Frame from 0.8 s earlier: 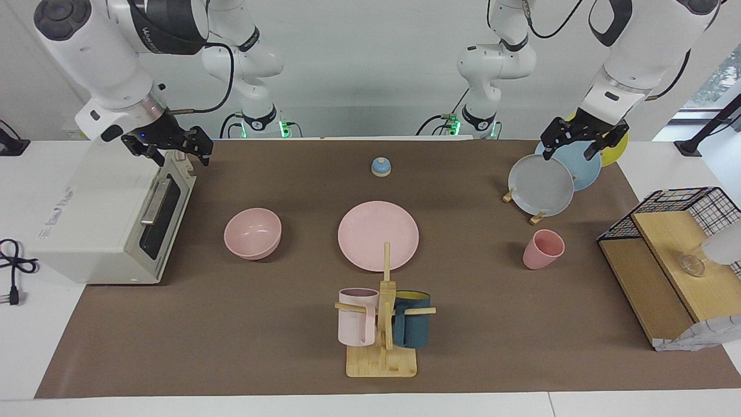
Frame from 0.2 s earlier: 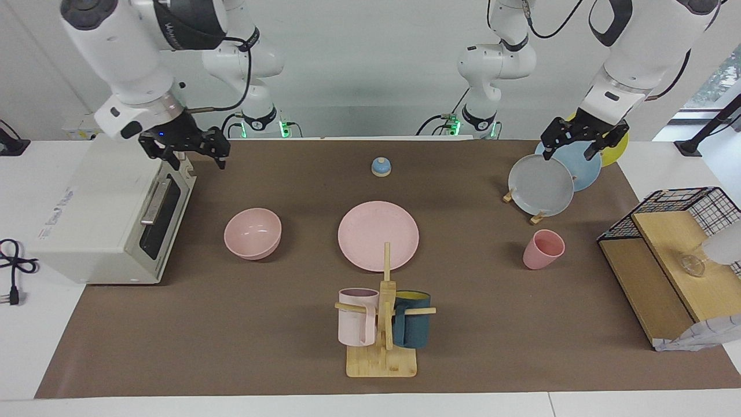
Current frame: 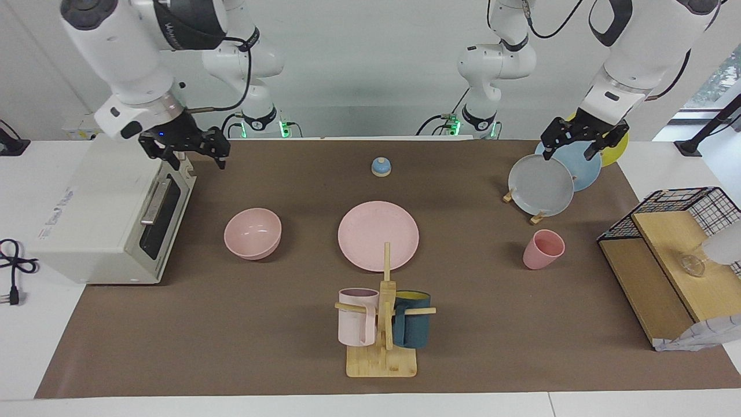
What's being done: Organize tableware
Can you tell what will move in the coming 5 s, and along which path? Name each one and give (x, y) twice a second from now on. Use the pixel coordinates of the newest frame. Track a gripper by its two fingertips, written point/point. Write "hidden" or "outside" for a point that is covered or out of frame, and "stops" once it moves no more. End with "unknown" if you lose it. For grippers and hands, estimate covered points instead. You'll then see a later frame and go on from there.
pink bowl: (252, 234) (252, 234) (252, 234) (252, 235) (306, 214) (362, 204) (373, 212) (377, 218) stops
pink cup without handle: (543, 249) (543, 249) (543, 249) (543, 249) (543, 249) (543, 249) (543, 249) (543, 249) (546, 237) (526, 206) (453, 203)
robot's left gripper: (549, 158)/(587, 157) (541, 209)/(577, 208) (530, 244)/(564, 242) (531, 244)/(565, 242) (533, 244)/(567, 242) (522, 249)/(554, 245) (514, 248)/(544, 245) (526, 249)/(532, 248) (541, 239)/(543, 238) (489, 186)/(491, 185) (379, 190)/(381, 190)
robot's right gripper: (250, 190)/(290, 189) (265, 225)/(298, 225) (265, 227)/(289, 228) (277, 230)/(281, 230) (322, 214)/(324, 215) (393, 209)/(394, 209) (399, 220)/(400, 221) (397, 220)/(407, 222) (350, 197)/(387, 201) (211, 161)/(254, 162) (171, 162)/(212, 162)

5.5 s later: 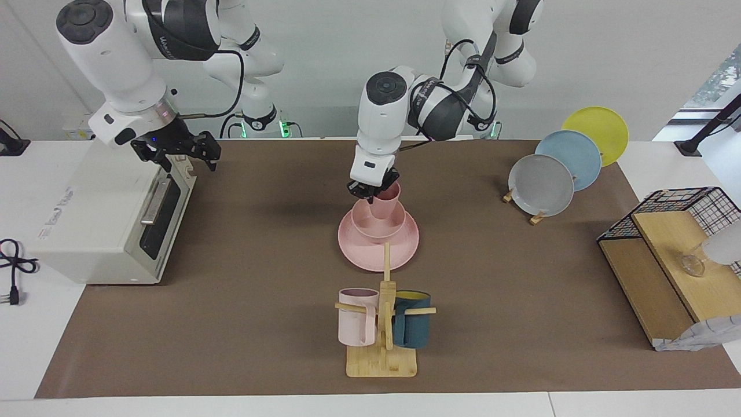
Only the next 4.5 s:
pink cup without handle: (384, 199) (382, 210) (379, 214) stops
robot's left gripper: (369, 203)/(370, 202) (368, 217)/(369, 216) (364, 223)/(366, 222) (359, 226)/(385, 216) (412, 187)/(444, 176) (538, 146)/(575, 141) (552, 161)/(588, 159) (556, 143)/(594, 141) (553, 149)/(590, 146) (554, 149)/(592, 146)
robot's right gripper: (170, 169)/(211, 168) (163, 164)/(203, 163) (156, 163)/(196, 162) (154, 164)/(195, 163) (143, 164)/(185, 164) stops

